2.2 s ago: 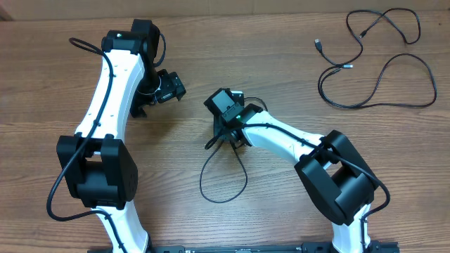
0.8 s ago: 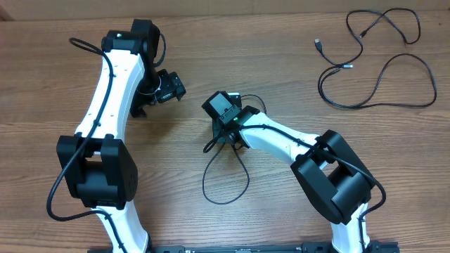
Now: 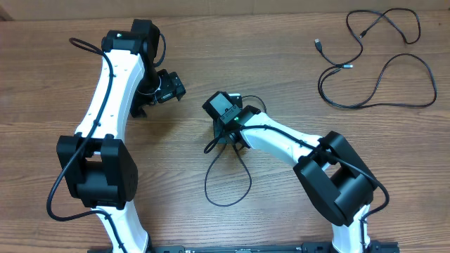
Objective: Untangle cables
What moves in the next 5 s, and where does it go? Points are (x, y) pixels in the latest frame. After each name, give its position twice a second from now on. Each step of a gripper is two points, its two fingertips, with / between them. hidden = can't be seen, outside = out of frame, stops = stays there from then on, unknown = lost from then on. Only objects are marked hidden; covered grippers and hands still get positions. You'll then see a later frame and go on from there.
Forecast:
robot's right gripper: (229, 132)/(229, 132) (228, 121)/(228, 121) (230, 121)/(230, 121) (231, 120)/(231, 120) (234, 123)/(234, 123) (235, 128)/(235, 128) (235, 134)/(235, 134) (234, 135)/(234, 135) (232, 135)/(240, 134) (222, 135)/(250, 132) (221, 138)/(237, 132)

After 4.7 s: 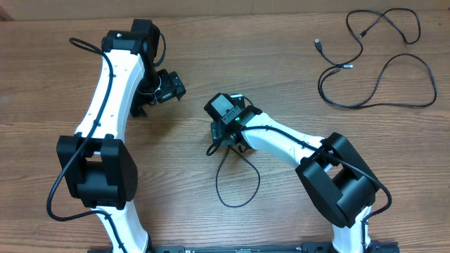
thin black looped cable: (238, 153) (237, 152) (235, 152) (235, 152) (236, 145) (255, 136) (303, 127) (351, 118) (384, 116) (394, 125) (404, 134)
robot's right gripper: (221, 135)/(249, 131) (222, 143)/(239, 136) (219, 149)/(229, 142) (223, 143)/(223, 143) (229, 135)/(229, 135) (231, 112)/(231, 112) (271, 81)/(271, 81) (360, 55)/(360, 55) (434, 99)/(434, 99) outside (434, 123)/(434, 123)

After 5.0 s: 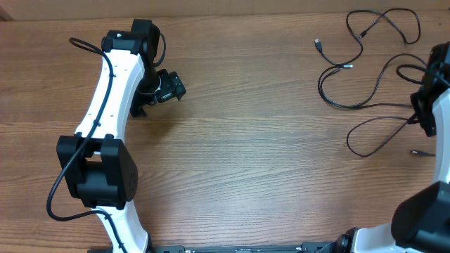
thin black looped cable: (404, 134) (399, 132) (394, 131) (394, 131) (394, 131) (395, 132) (395, 132) (396, 133) (399, 141) (402, 147) (404, 148)
robot's right gripper: (434, 123)/(434, 123) (425, 124)/(426, 127) (420, 112)/(431, 135) (368, 93)/(389, 116) (338, 111)/(348, 119) (333, 111)/(342, 116) (333, 116)/(340, 120) (334, 120)/(338, 122) (342, 135)/(342, 135) (358, 146)/(358, 146) (356, 117)/(380, 141)

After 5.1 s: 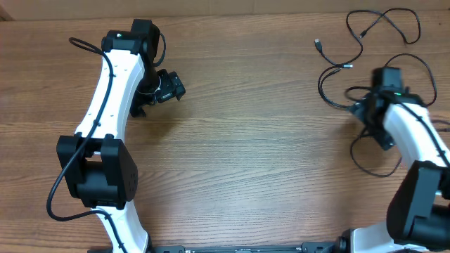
thin black looped cable: (404, 148) (404, 148) (404, 148) (403, 150) (403, 154) (401, 159) stops
robot's right gripper: (364, 114)/(387, 139) (407, 123)/(423, 153) (419, 115)/(435, 145) (409, 133)/(418, 148) (413, 145)/(413, 145) (410, 152)/(411, 155) (422, 118)/(438, 149) outside (449, 156)/outside (440, 170)/(445, 182) (439, 175)/(441, 180)

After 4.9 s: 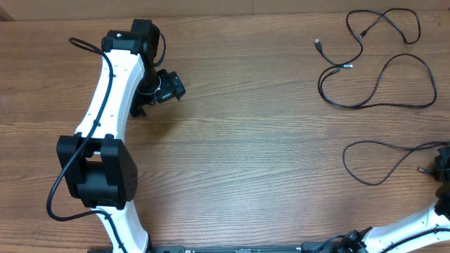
robot's right gripper: (439, 173)/(442, 181) (436, 177)/(436, 177) (438, 162)/(438, 162) (424, 138)/(429, 160) (408, 133)/(415, 149) (410, 141)/(418, 156) (410, 148)/(413, 154) (406, 142)/(407, 146) (438, 118)/(447, 150) outside (442, 163)/(449, 180)

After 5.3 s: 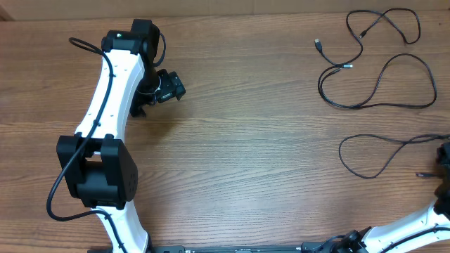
robot's right gripper: (441, 165)/(448, 181) (437, 170)/(441, 181) (428, 167)/(428, 168) (417, 158)/(417, 168) (446, 133)/(444, 169) (392, 94)/(408, 127) (277, 92)/(310, 101) (261, 95)/(295, 100) stops

